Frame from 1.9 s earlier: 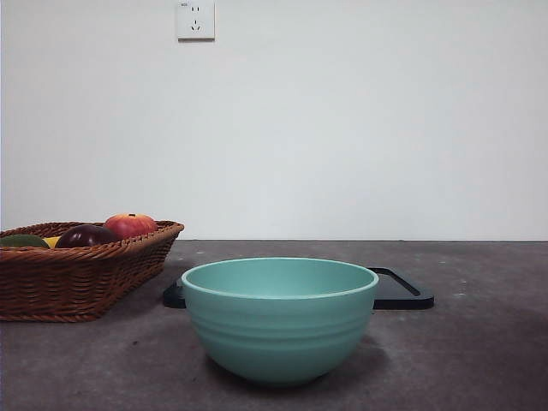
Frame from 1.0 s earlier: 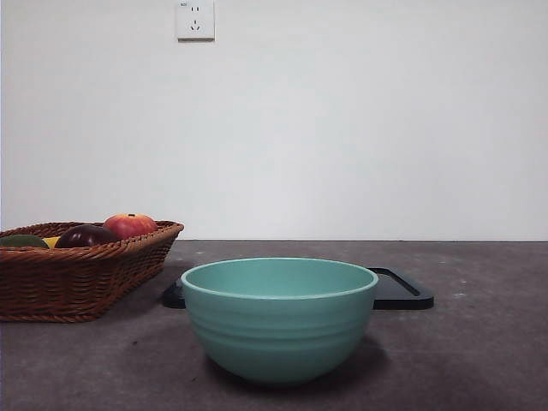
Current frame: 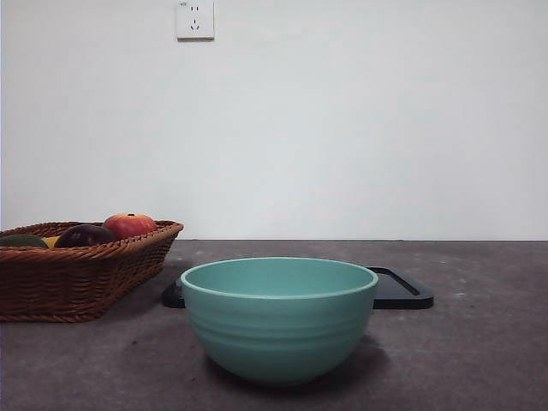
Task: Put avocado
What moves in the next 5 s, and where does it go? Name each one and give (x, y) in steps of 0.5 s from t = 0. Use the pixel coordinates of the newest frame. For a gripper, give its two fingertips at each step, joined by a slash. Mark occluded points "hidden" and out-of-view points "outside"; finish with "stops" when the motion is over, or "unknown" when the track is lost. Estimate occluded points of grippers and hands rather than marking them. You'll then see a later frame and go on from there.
green avocado: (21, 253) (21, 253) (21, 253) (21, 253) (21, 253) (28, 231) (70, 109) (216, 124) (283, 240) (286, 280) (286, 302)
left gripper: outside outside outside (0, 221)/(72, 209) (0, 249)/(63, 240) (7, 252)/(55, 247) (48, 129)/(110, 124) (193, 150)/(263, 138) (251, 264)/(325, 266) (253, 304)/(327, 309) (250, 243)/(353, 221)

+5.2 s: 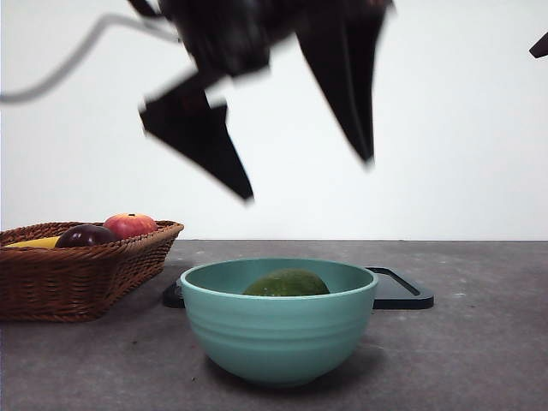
green avocado: (287, 309) (287, 309) (287, 309) (287, 309) (288, 309) (290, 283) (289, 243) (290, 255) stops
teal bowl: (279, 320) (279, 320) (279, 320) (279, 320) (290, 319) (300, 290) (289, 247) (292, 259) stops
left gripper: (249, 200)/(369, 163) (121, 33)/(223, 0) outside outside outside outside outside outside outside outside outside
right gripper: outside outside outside (359, 209)/(457, 244) (357, 311)/(426, 319) (359, 285)/(369, 285) (324, 242)/(349, 248) (313, 249)/(368, 263) outside outside outside

